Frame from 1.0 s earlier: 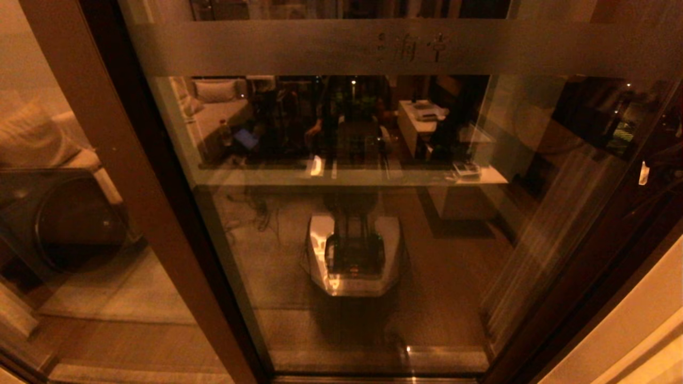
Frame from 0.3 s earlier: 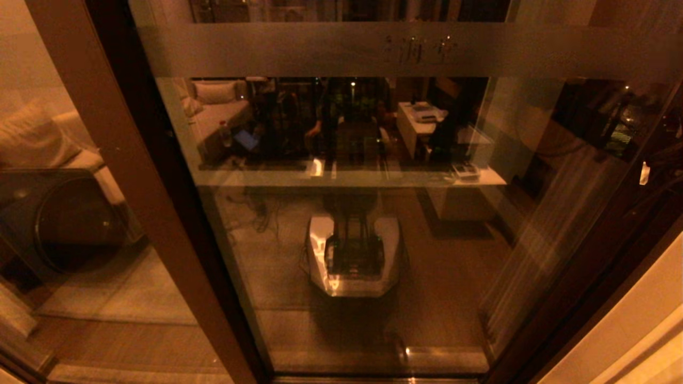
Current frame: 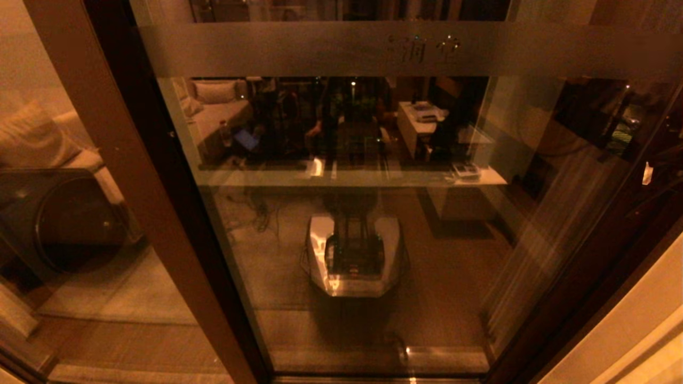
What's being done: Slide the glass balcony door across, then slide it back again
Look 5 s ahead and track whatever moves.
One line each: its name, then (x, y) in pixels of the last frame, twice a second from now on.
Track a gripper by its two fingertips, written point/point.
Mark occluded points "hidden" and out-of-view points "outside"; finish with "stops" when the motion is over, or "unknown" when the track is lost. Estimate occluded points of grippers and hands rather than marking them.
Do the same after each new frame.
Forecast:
robot's right gripper: (659, 166)/(662, 166) (670, 167)/(673, 167) outside (640, 197)/(641, 197) outside outside outside outside outside outside outside

